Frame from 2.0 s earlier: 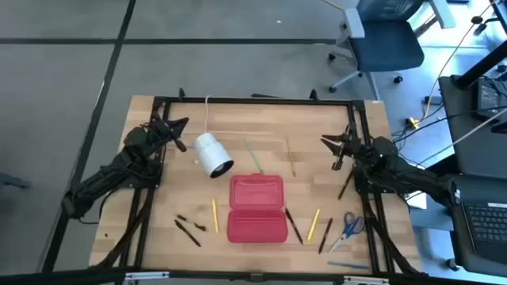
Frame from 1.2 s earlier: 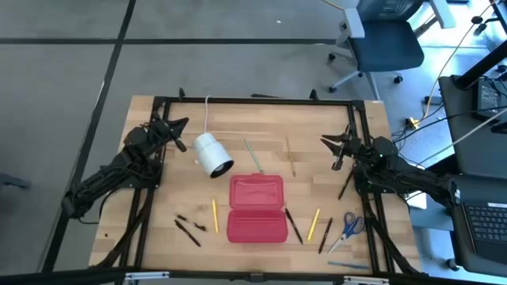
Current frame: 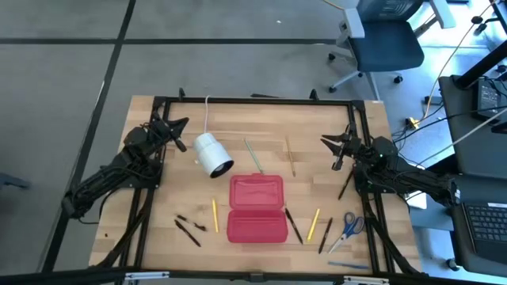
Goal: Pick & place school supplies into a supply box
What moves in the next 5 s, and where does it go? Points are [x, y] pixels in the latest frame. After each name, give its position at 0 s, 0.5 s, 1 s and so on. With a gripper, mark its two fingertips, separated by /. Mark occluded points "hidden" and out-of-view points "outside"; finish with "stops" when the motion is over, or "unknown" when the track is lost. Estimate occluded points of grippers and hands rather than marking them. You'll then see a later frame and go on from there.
robot's right gripper: [321, 139]/[322, 136] [321, 139]/[322, 136] [321, 139]/[322, 136] [321, 140]/[321, 138] [322, 141]/[322, 140] [322, 145]/[322, 145] [331, 161]/[332, 161] [331, 166]/[336, 164] [328, 173]/[339, 171] [334, 187]/[340, 178] [345, 195]/[348, 184]

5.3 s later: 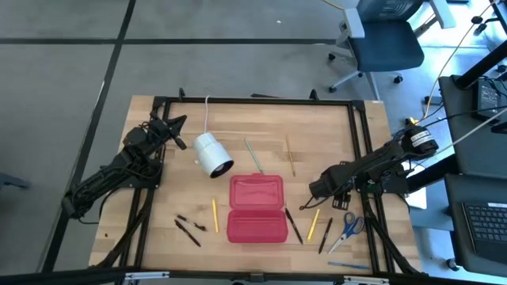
robot's right gripper: [346, 194]/[348, 184] [342, 195]/[343, 184] [340, 190]/[340, 185] [325, 185]/[326, 181] [323, 183]/[324, 180] [315, 183]/[316, 179] [328, 181]/[329, 176] [333, 186]/[338, 174] [333, 189]/[337, 179] [333, 187]/[334, 185] [325, 182]/[326, 181]

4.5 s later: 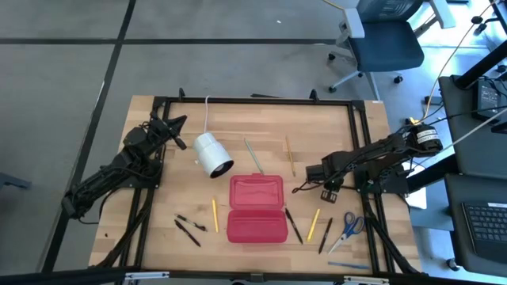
black pen: [338, 185] [333, 184] [330, 184] [308, 185] [286, 187] [270, 196] [264, 214] [266, 217] [268, 219] [268, 223] [267, 225]
pink supply box: [257, 209] [257, 209] [257, 209] [257, 209] [257, 209] [257, 209] [257, 210] [261, 213] [264, 216] stops
robot's right gripper: [333, 187]/[334, 185] [325, 182]/[326, 181] [323, 183]/[323, 182] [317, 183]/[317, 182] [289, 180]/[289, 179] [260, 194]/[260, 192] [258, 214]/[258, 213] [259, 220]/[259, 219] [259, 223]/[259, 222] [259, 228]/[259, 225] [259, 228]/[258, 223]

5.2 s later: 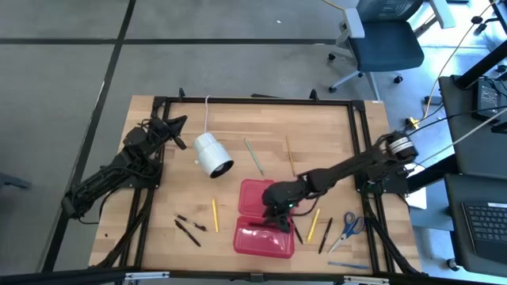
robot's left gripper: [187, 117]/[187, 117] [189, 119]/[189, 120] [190, 121]/[192, 124] [192, 123]/[195, 129] [190, 139]/[188, 147] [197, 160]/[194, 167] [205, 188]/[200, 195] [200, 207]/[196, 215] [200, 220]/[196, 227] [199, 219]/[196, 226] [200, 219]/[198, 222]
robot's right gripper: [264, 224]/[263, 218] [284, 210]/[284, 204] [288, 210]/[288, 204] [288, 210]/[289, 204] [288, 210]/[289, 204] [286, 203]/[287, 197] [285, 197]/[286, 192] stops

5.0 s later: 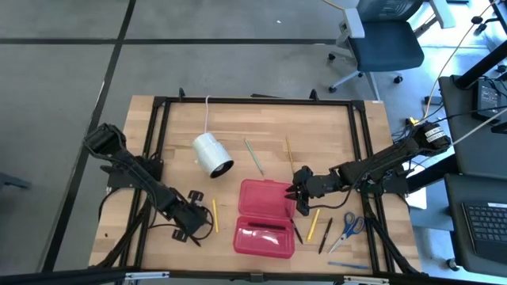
robot's left gripper: [200, 219]/[198, 222] [201, 222]/[200, 223] [219, 223]/[218, 225] [251, 212]/[251, 214] [267, 224]/[266, 225] [265, 230]/[264, 231] [263, 231]/[263, 233] [262, 231]/[262, 233] [264, 235]/[262, 238] [261, 222]/[258, 225] [245, 197]/[243, 201]
robot's right gripper: [285, 196]/[286, 191] [286, 196]/[287, 191] [286, 196]/[287, 191] [286, 196]/[288, 191] [289, 195]/[291, 190] [296, 196]/[297, 191] [296, 196]/[298, 191] [296, 196]/[298, 191] [297, 198]/[299, 193] [300, 198]/[302, 194] [320, 193]/[325, 191]

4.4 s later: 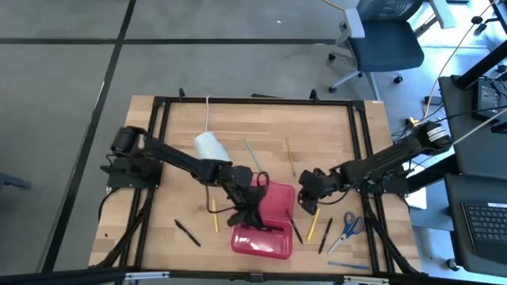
robot's left gripper: [262, 226]/[260, 229] [247, 202]/[246, 206] [232, 192]/[231, 196] [227, 192]/[226, 196] stops
robot's right gripper: [299, 199]/[300, 194] [315, 192]/[319, 189] [338, 214]/[345, 213] [340, 226]/[347, 225] [343, 225]/[349, 225] [347, 220]/[353, 220] [350, 217]/[356, 217] [347, 219]/[353, 219] [346, 217]/[348, 217] stops

